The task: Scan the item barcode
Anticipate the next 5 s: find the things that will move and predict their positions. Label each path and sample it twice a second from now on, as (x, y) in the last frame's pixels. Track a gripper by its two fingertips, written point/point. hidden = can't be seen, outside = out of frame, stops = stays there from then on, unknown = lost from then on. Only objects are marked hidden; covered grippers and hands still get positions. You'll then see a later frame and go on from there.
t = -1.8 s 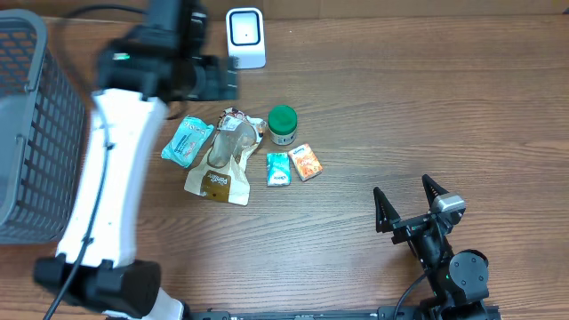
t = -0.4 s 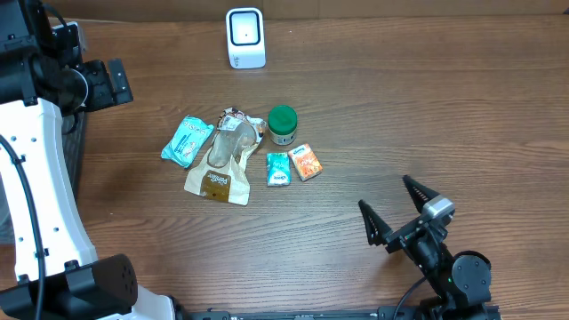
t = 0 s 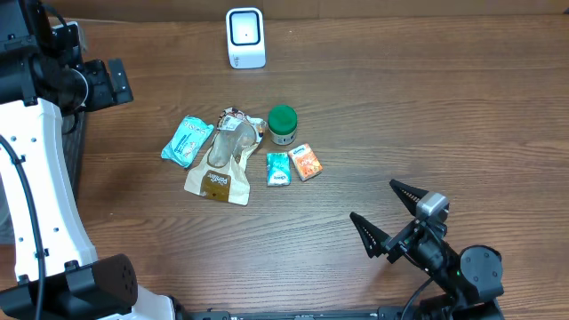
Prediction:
small orange tissue pack: (305, 162) (305, 162) (305, 162) (305, 162) (305, 162) (305, 162) (306, 161) (310, 158) (310, 156) stops
robot's right gripper: (355, 214)/(390, 183) (331, 203)/(358, 171) (275, 177)/(300, 163) (293, 169)/(295, 168) (295, 171)/(295, 171) (298, 180)/(298, 180) (299, 178)/(300, 178) (330, 163)/(330, 163) (328, 144)/(334, 147) (311, 161)/(321, 166) (316, 160)/(321, 162)

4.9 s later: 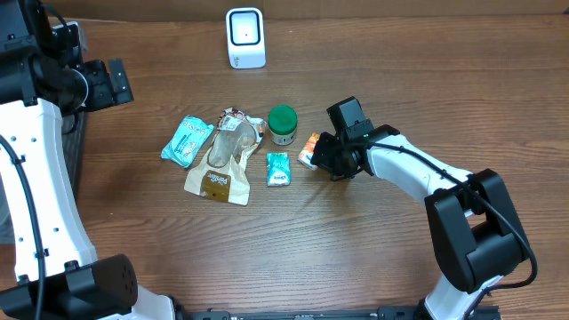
small orange tissue pack: (312, 152) (314, 154) (317, 156) (319, 157) (319, 157) (319, 156) (314, 140) (300, 92) (300, 79) (284, 94) (278, 106)
robot's right gripper: (317, 161)/(321, 163) (319, 163)/(319, 163) (323, 164)/(335, 161) (325, 162)/(337, 163) (324, 165)/(336, 166) (324, 168)/(325, 168) (318, 151)/(318, 151) (306, 107)/(306, 107) (307, 94)/(306, 94) (286, 109)/(286, 109) (286, 116)/(286, 116)

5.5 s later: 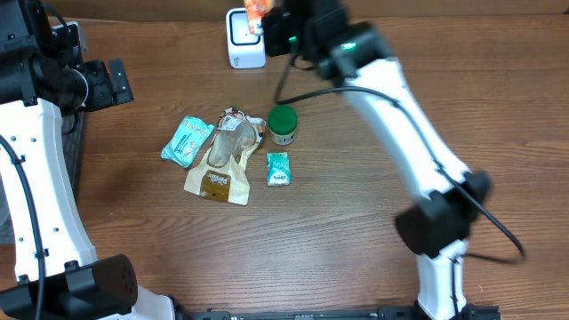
small orange tissue pack: (258, 13) hidden hidden hidden hidden (362, 78) (389, 112) (415, 137) (433, 144) stops
robot's right gripper: (267, 27)/(267, 27) (248, 9)/(248, 9) (257, 31)/(257, 31) (258, 32)/(258, 32) (314, 46)/(314, 46) (378, 108)/(378, 108) (397, 140)/(397, 140) (426, 141)/(426, 141) (429, 141)/(448, 155) (323, 161)/(340, 163) (286, 174)/(296, 176)

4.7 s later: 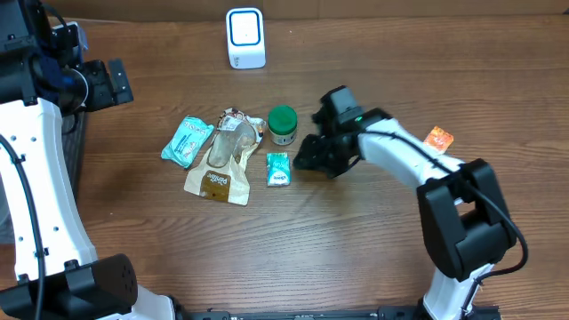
small teal tissue pack: (278, 169) (277, 163) (273, 142) (274, 119) (289, 97) (290, 99) (257, 31) hidden hidden hidden (301, 36)
robot's right gripper: (297, 167)/(311, 168) (285, 176)/(294, 177) (286, 183)/(286, 183) (289, 125)/(289, 125) (301, 111)/(301, 111) (294, 126)/(294, 127) (274, 28)/(274, 28) (251, 13)/(251, 12) (250, 30)/(251, 29) (252, 39)/(252, 39) (272, 39)/(272, 38)

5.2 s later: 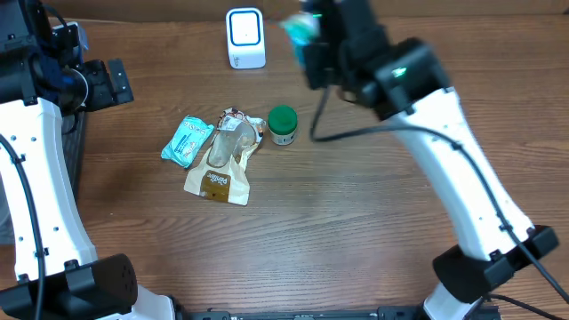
small teal tissue pack: (301, 36) (397, 118) (409, 145) (409, 145) hidden (409, 145) stops
robot's right gripper: (331, 62)/(331, 62) (405, 127)/(406, 128) (397, 137)/(435, 153) (306, 103)/(340, 79) (275, 127)/(299, 94) (270, 137)/(291, 106) (271, 134)/(289, 108) (277, 126)/(294, 111) (273, 128)/(302, 129) (272, 119)/(310, 106) (273, 139)/(297, 112)

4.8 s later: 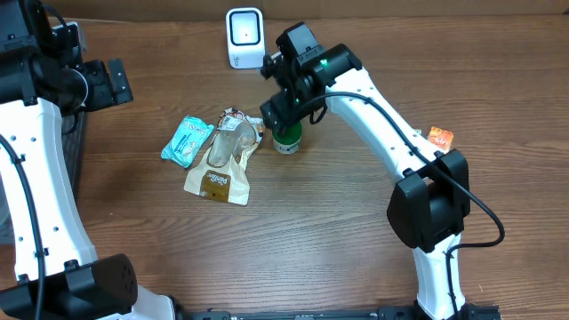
white jar with green lid: (286, 135) (286, 135) (287, 134) (274, 117) (251, 91) (256, 65) hidden hidden (244, 5) (246, 9) (253, 32)
robot's right gripper: (272, 127)/(300, 103) (278, 144)/(299, 118) (283, 139)/(297, 121) (264, 125)/(281, 116) (255, 76)/(264, 84) (260, 62)/(277, 63) outside (253, 9)/outside (245, 23)/(253, 3) (247, 26)/(256, 6) (253, 41)/(267, 24)

